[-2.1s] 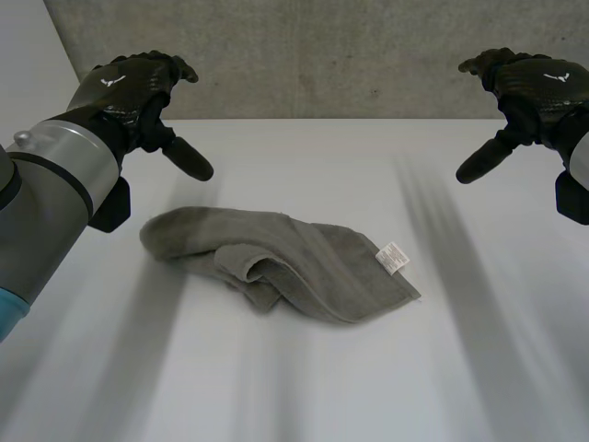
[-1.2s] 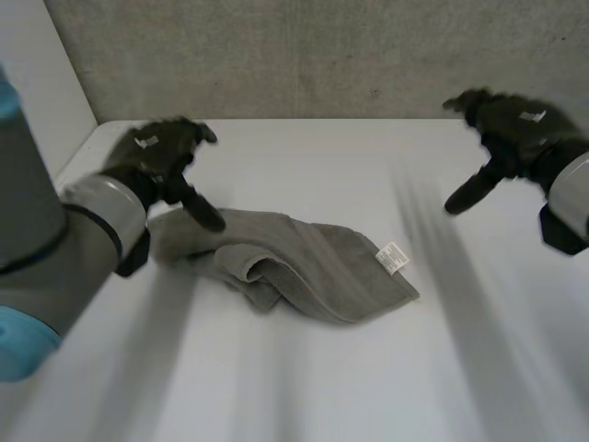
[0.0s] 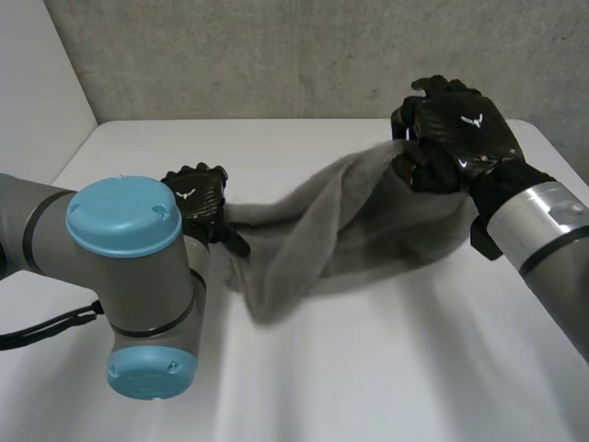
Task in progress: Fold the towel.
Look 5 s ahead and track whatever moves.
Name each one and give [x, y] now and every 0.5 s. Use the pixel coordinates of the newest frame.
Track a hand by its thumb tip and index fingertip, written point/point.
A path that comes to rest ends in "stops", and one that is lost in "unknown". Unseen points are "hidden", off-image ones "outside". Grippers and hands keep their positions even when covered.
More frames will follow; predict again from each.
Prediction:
grey towel: [341, 226] [349, 254] [368, 250] [344, 187] [285, 23] [267, 215] [267, 215] [267, 215] [270, 221] [274, 228] [290, 236]
left hand: [247, 252]/[224, 173] [286, 302]/[280, 231] [296, 315]/[295, 257] [268, 279]/[277, 247] outside [222, 310]/[239, 232] [234, 315]/[238, 235] [245, 319]/[236, 238] [252, 321]/[241, 239] [257, 323]/[248, 241] [249, 291]/[250, 264]
right hand: [398, 164]/[399, 136] [416, 205]/[405, 183] [442, 204]/[433, 181] [454, 166]/[442, 140] [469, 32]/[457, 3] [444, 286]/[395, 204] [399, 284]/[365, 221] [355, 282]/[335, 238] [365, 259]/[357, 228] [389, 230]/[393, 211] [421, 233]/[433, 222]

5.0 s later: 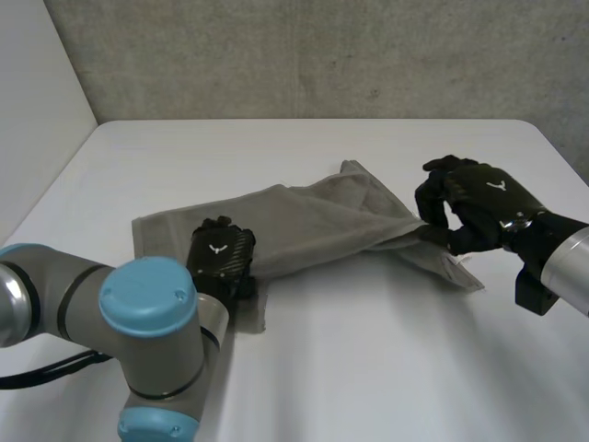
grey towel: [290, 236] [304, 272] [290, 267] [293, 261] [294, 258] [294, 258] [294, 258] [294, 258] [299, 259] [304, 261] [317, 229]
left hand: [249, 291]/[250, 264] [228, 308]/[245, 279] [196, 298]/[225, 239] [164, 271]/[186, 206] [174, 263]/[192, 188] [248, 283]/[266, 194] [232, 281]/[246, 211] [216, 279]/[225, 227] [202, 270]/[211, 229] [187, 262]/[197, 230] [173, 221]/[183, 197]
right hand: [421, 233]/[433, 222] [423, 259]/[422, 242] [386, 261]/[377, 243] [395, 254]/[388, 236] [401, 263]/[391, 232] [401, 295]/[382, 231] [411, 300]/[394, 244] [421, 306]/[406, 258] [440, 286]/[424, 248] [459, 266]/[442, 238] [473, 224]/[456, 202]

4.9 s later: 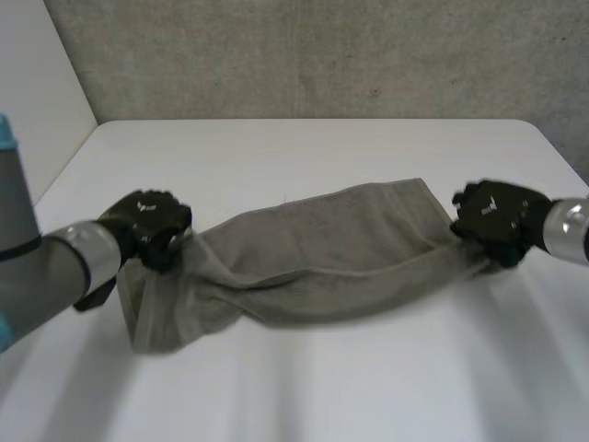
grey towel: [308, 262] [350, 97] [318, 233] [318, 256] [308, 253] [299, 276] [297, 272] [299, 264] [303, 257] [304, 258] [311, 192]
left hand: [176, 255]/[186, 231] [161, 87]/[172, 62] [170, 219]/[178, 199] [148, 220]/[154, 203] [132, 284]/[144, 218] [166, 332]/[190, 249] [163, 357]/[194, 267] [191, 372]/[220, 284] [203, 369]/[227, 306] [178, 330]/[191, 304] [152, 312]/[163, 291]
right hand: [474, 250]/[456, 230] [470, 117]/[456, 91] [453, 275]/[436, 251] [453, 281]/[437, 262] [447, 280]/[421, 230] [454, 320]/[436, 227] [460, 294]/[460, 261] [460, 252]/[457, 233] [463, 231]/[461, 214] [467, 269]/[460, 252] [467, 330]/[456, 311]

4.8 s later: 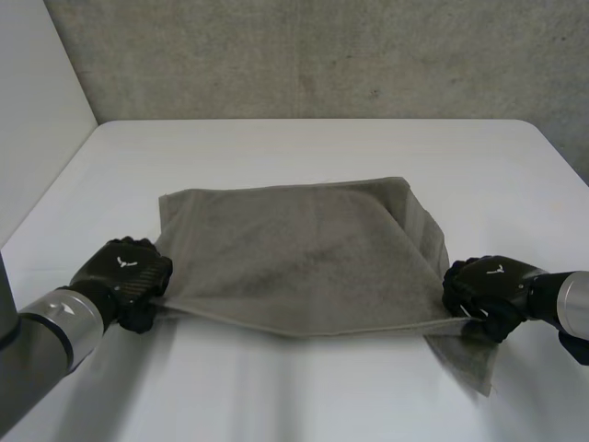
grey towel: [304, 264] [322, 83] [320, 167] [318, 236] [321, 240] [324, 245] [327, 249] [327, 250] [321, 247] [308, 237] [318, 249]
left hand: [152, 312]/[163, 291] outside outside [167, 261]/[177, 236] [168, 232]/[178, 207] [169, 204]/[179, 179] [171, 182]/[182, 154] [181, 191]/[192, 140] [177, 185]/[190, 115] [154, 156]/[168, 75] [167, 192]/[183, 119]
right hand: [467, 330]/[456, 311] outside outside [453, 284]/[437, 261] [452, 265]/[439, 243] [451, 247]/[440, 224] [450, 232]/[441, 208] [448, 230]/[439, 200] [453, 244]/[439, 197] [470, 281]/[441, 199] [470, 313]/[441, 225]

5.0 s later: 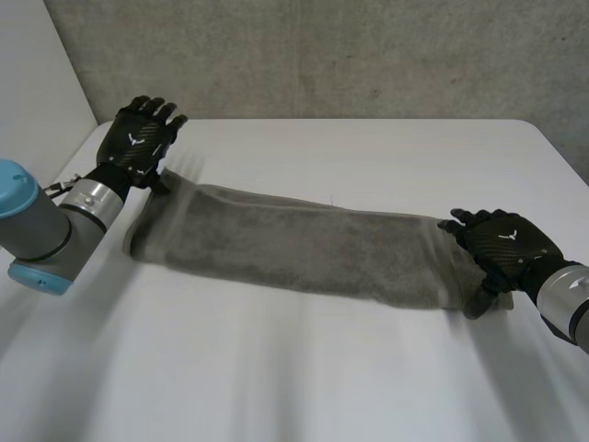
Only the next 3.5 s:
grey towel: [318, 249] [318, 249] [318, 249] [318, 248] [367, 254] [381, 258] [322, 261] [318, 261]
left hand: [167, 192]/[183, 119] [170, 192]/[188, 125] [190, 200]/[196, 128] [171, 216]/[178, 139] [154, 225]/[160, 144] [148, 229]/[154, 145] [156, 239]/[164, 153] [157, 241]/[166, 156]
right hand: [470, 313]/[441, 225] [470, 324]/[444, 238] [472, 328]/[447, 240] [477, 309]/[463, 264] [544, 278]/[538, 248] [482, 213]/[471, 185] [263, 252]/[244, 227] [224, 274]/[196, 245]

